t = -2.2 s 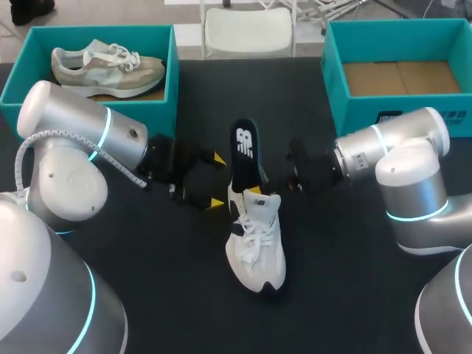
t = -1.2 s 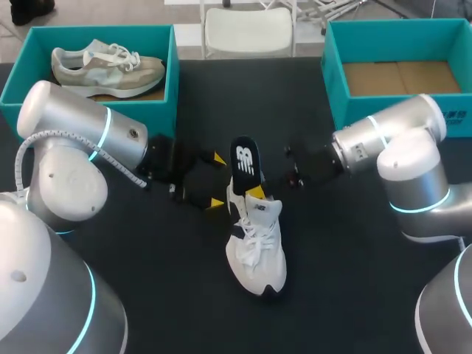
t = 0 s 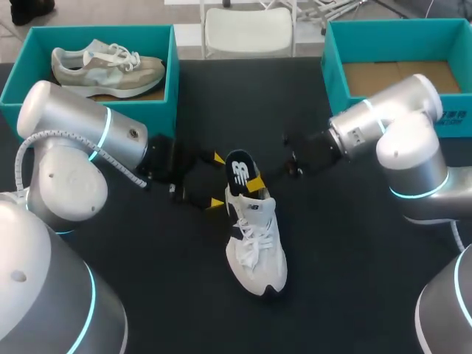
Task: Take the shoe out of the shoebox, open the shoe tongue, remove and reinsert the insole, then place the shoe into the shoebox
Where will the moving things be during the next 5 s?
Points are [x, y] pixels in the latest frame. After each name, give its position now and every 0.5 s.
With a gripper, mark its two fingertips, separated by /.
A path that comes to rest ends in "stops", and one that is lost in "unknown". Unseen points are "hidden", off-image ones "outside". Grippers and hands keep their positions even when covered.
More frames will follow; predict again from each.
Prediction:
black insole with white logo: [249, 214] [250, 217] [251, 222] [252, 226] stops
robot's left gripper: [223, 171]/[221, 205] [223, 171]/[221, 205] [223, 171]/[221, 205] [223, 171]/[221, 205] [223, 171]/[221, 205] [223, 171]/[221, 205] [223, 171]/[221, 205] [223, 171]/[221, 205] [215, 163]/[208, 198] [182, 138]/[174, 174] [166, 128]/[157, 164]
robot's right gripper: [248, 191]/[248, 191] [248, 191]/[248, 189] [247, 186]/[247, 185] [248, 201]/[248, 201] [248, 191]/[251, 189] [241, 183]/[244, 180] [236, 155]/[238, 149] [252, 148]/[256, 145] [260, 153]/[260, 153] [267, 164]/[267, 164] [262, 161]/[262, 161]

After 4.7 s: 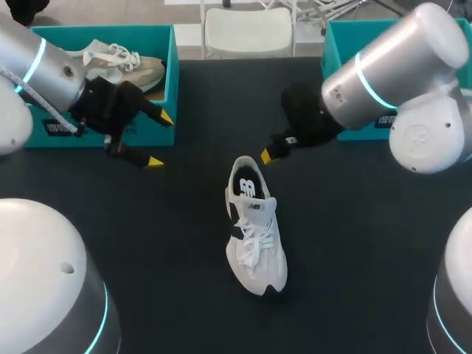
robot's right gripper: [264, 164]/[264, 164] [261, 162]/[261, 162] [250, 177]/[250, 177] [251, 196]/[251, 196] [254, 205]/[254, 205] [252, 197]/[252, 197] [250, 195]/[250, 195] [253, 204]/[253, 204] [243, 209]/[253, 209] [229, 215]/[267, 215] [229, 213]/[270, 212]

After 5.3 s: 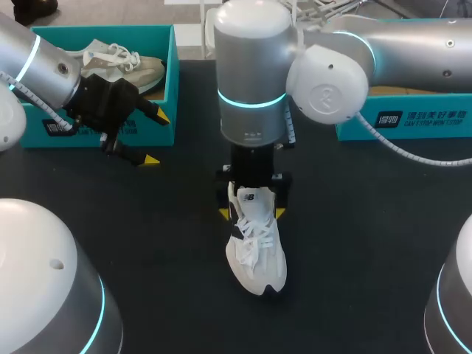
white sneaker with black accents: [255, 231] [255, 231] [255, 231] [255, 231] [255, 231] [255, 231] [255, 231] [255, 231] [259, 232] [273, 195] [295, 145]
robot's right gripper: [230, 220]/[273, 219] [242, 220]/[266, 219] [248, 208]/[263, 206] [250, 204]/[265, 202] [247, 175]/[266, 168] [238, 178]/[263, 150] [246, 180]/[256, 147] [246, 188]/[252, 162] [253, 178]/[255, 173] [261, 150]/[262, 146] [280, 83]/[281, 79]

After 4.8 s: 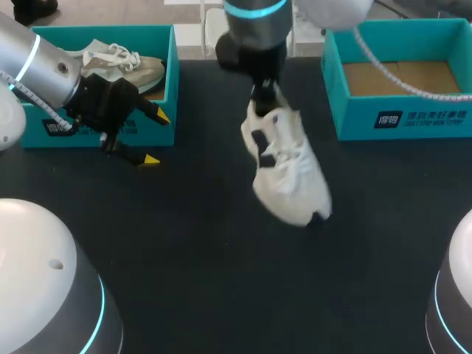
white sneaker with black accents: [285, 158] [309, 126] [318, 122] [384, 91] [427, 69] [437, 66] hidden hidden [467, 59] [456, 60] [444, 54]
robot's right gripper: [270, 107]/[272, 103] [291, 66]/[292, 61] [298, 63]/[300, 58] [356, 42]/[357, 37] [409, 22]/[410, 18] [410, 23]/[411, 19] [453, 22]/[455, 18] outside outside outside outside

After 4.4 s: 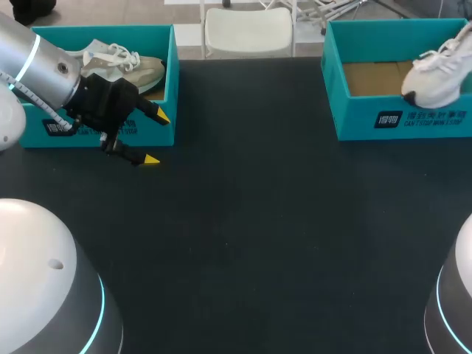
white sneaker with black accents: [459, 61] [446, 55] [434, 49] [424, 48] [421, 58] [418, 73] [416, 85] [415, 93] stops
robot's right gripper: outside outside outside outside outside outside outside outside [468, 109]/outside [461, 93]/outside [461, 77]/outside

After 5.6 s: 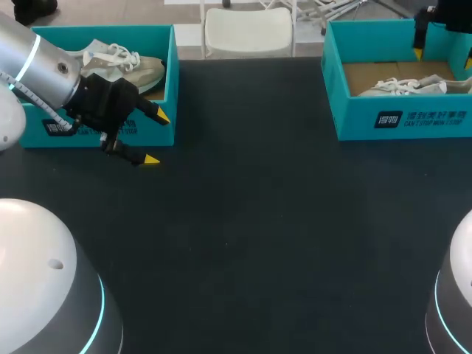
robot's left gripper: [166, 129]/[157, 164] [166, 129]/[157, 164] [147, 110]/[133, 147] [122, 95]/[94, 125] [121, 92]/[87, 116] [90, 72]/[53, 81] [85, 63]/[48, 63] [82, 47]/[46, 46] [73, 41]/[39, 40] [74, 57]/[48, 56] [73, 69]/[47, 69]

